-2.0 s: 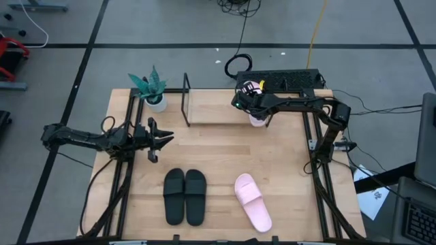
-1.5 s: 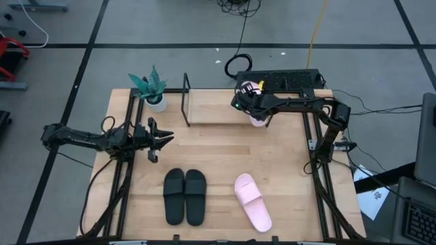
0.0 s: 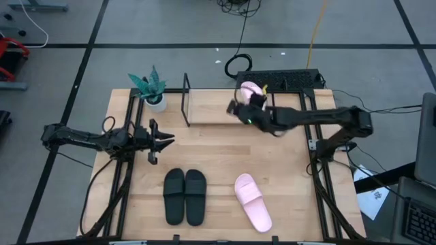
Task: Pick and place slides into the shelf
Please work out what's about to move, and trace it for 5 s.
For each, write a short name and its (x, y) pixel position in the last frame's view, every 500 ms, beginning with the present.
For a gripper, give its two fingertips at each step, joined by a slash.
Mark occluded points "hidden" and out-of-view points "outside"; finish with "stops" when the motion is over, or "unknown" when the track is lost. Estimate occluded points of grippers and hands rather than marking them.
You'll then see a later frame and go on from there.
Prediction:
pink slide sandal: (253, 202) (253, 202) (253, 202) (253, 202) (253, 202) (253, 202) (252, 199) (251, 196) (248, 191) (237, 154) (232, 127)
robot's right gripper: (233, 105)/(236, 106) (239, 171)/(242, 171) (248, 205)/(251, 206) (247, 210)/(249, 211) (251, 202)/(253, 203) (251, 202)/(254, 203) (249, 199)/(252, 199) (248, 193)/(251, 194) (245, 187)/(246, 187) (234, 155)/(234, 155) (233, 111)/(233, 111)

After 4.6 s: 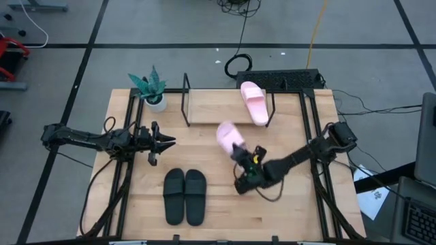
pink slide sandal: (235, 146) (231, 122) (227, 99) (227, 92) (228, 97) (230, 101) (231, 101) (231, 99) (232, 97) (233, 100) (235, 103)
robot's right gripper: (234, 144)/(234, 144) (234, 105)/(234, 105) (225, 87)/(225, 87) (225, 93)/(225, 93) (228, 95)/(228, 95) (230, 92)/(230, 92) (240, 87)/(240, 87) (237, 87)/(237, 87) (232, 88)/(232, 88) (234, 93)/(234, 93) (235, 94)/(235, 94)

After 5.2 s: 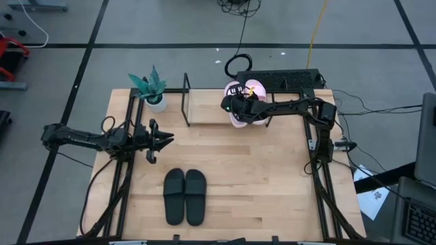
robot's left gripper: (174, 135)/(174, 139) (174, 135)/(174, 139) (174, 135)/(174, 139) (174, 135)/(174, 139) (174, 135)/(174, 139) (174, 136)/(174, 140) (174, 137)/(173, 141) (168, 146)/(166, 149) (158, 145)/(153, 148) (167, 186)/(164, 189) (173, 239)/(171, 244)
robot's right gripper: (235, 94)/(235, 94) (237, 94)/(237, 94) (236, 93)/(236, 95) (235, 93)/(236, 96) (234, 94)/(235, 98) (233, 94)/(234, 98) (230, 91)/(231, 94) (227, 100)/(228, 99) (248, 129)/(246, 124) (250, 140)/(248, 135) (270, 158)/(265, 152)

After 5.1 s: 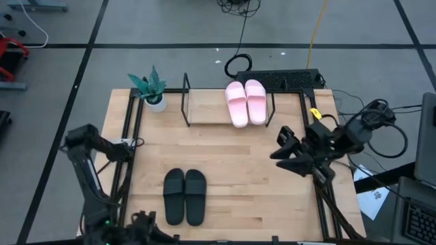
robot's left gripper: (177, 241)/outside (178, 227)/(179, 230) (179, 217)/(180, 217) (173, 213)/(173, 214) (161, 192)/(162, 193) (159, 199)/(161, 199) (166, 196)/(167, 195) (177, 205)/(178, 204) (180, 204)/(181, 204) (181, 209)/(182, 209) (172, 203)/(174, 204)
robot's right gripper: (276, 162)/(270, 156) (284, 168)/(278, 161) (283, 169)/(277, 162) (283, 168)/(277, 161) (287, 165)/(281, 158) (286, 165)/(280, 158) (283, 159)/(278, 152) (283, 159)/(278, 152) (283, 159)/(278, 151) (286, 156)/(281, 149) (286, 153)/(281, 146)

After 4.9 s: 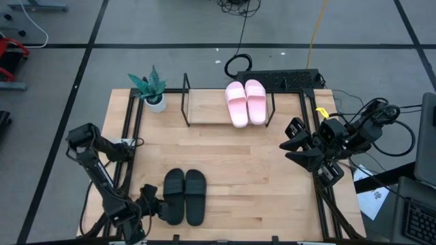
robot's left gripper: (172, 203)/(175, 204) (176, 200)/(178, 204) (174, 199)/(176, 203) (175, 201)/(177, 205) (174, 202)/(176, 205) (173, 202)/(175, 206) (172, 202)/(176, 207) (170, 203)/(176, 217) (178, 197)/(184, 211) (173, 188)/(178, 201) (171, 191)/(177, 204)
robot's right gripper: (286, 153)/(281, 146) (286, 153)/(281, 146) (286, 154)/(281, 146) (285, 154)/(280, 147) (280, 159)/(276, 151) (278, 161)/(274, 153) stops

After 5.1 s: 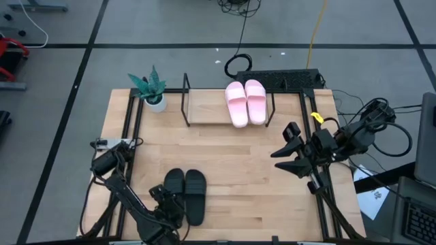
robot's left gripper: (170, 191)/(177, 204) (173, 196)/(179, 210) (173, 189)/(180, 201) (172, 188)/(178, 199) (172, 186)/(178, 197) (170, 184)/(176, 195) (171, 180)/(178, 190) (172, 180)/(178, 190) (173, 183)/(178, 191) (176, 188)/(177, 189) (174, 185)/(174, 185)

